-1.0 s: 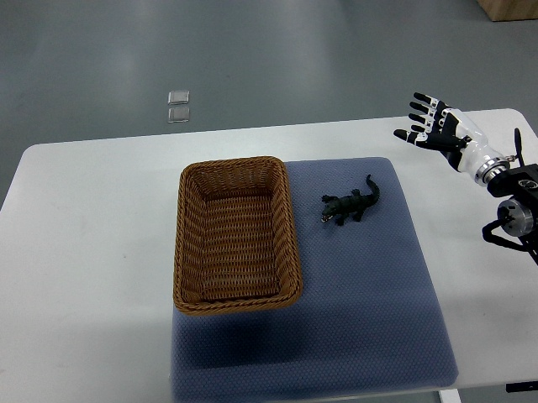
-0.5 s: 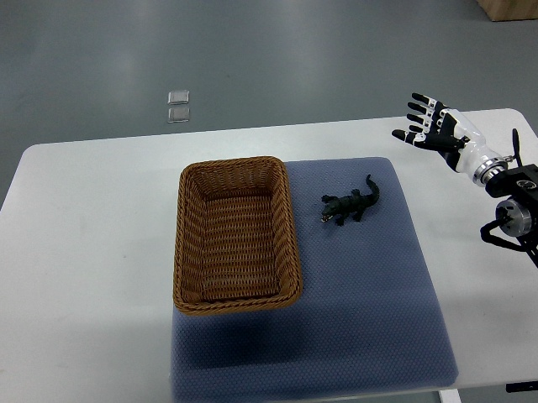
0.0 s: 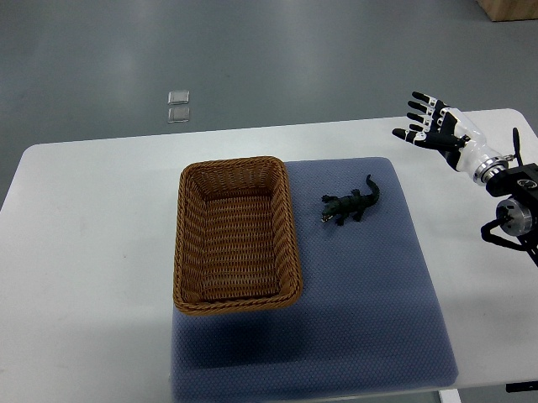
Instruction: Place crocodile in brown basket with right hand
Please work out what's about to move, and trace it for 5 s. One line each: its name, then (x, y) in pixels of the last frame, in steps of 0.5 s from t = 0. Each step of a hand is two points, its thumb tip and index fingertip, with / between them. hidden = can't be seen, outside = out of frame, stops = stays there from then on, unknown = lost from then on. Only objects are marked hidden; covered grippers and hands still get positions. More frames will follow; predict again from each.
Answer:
white and black five-fingered robot hand: (393, 132)/(413, 94) (395, 129)/(413, 91) (388, 130)/(401, 84) (378, 153)/(367, 98) (371, 192)/(330, 142) (363, 221)/(314, 183) (361, 224)/(311, 190) (366, 220)/(314, 190) (367, 219)/(315, 192) (364, 218)/(319, 195) (361, 217)/(324, 198)

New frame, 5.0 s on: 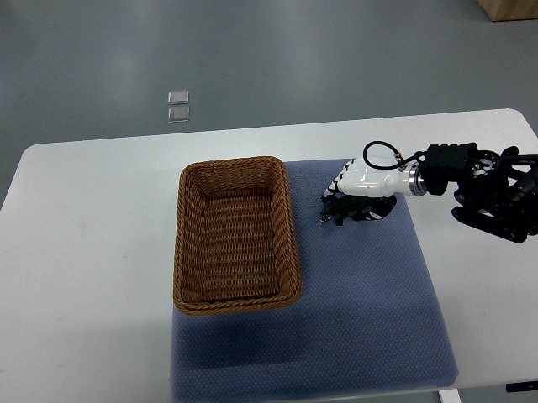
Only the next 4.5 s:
dark green toy crocodile: (351, 204) (351, 200) (346, 177) (303, 166) (227, 221) (217, 240) (223, 246) (224, 251) stops
white and black five-fingered robot hand: (361, 217)/(324, 198) (363, 214)/(328, 195) (359, 191)/(327, 168) (320, 179)/(286, 155) (249, 231)/(203, 217) (243, 243)/(191, 229) (257, 218)/(205, 190) (275, 171)/(234, 122) (329, 118)/(332, 65) (363, 102)/(379, 69)

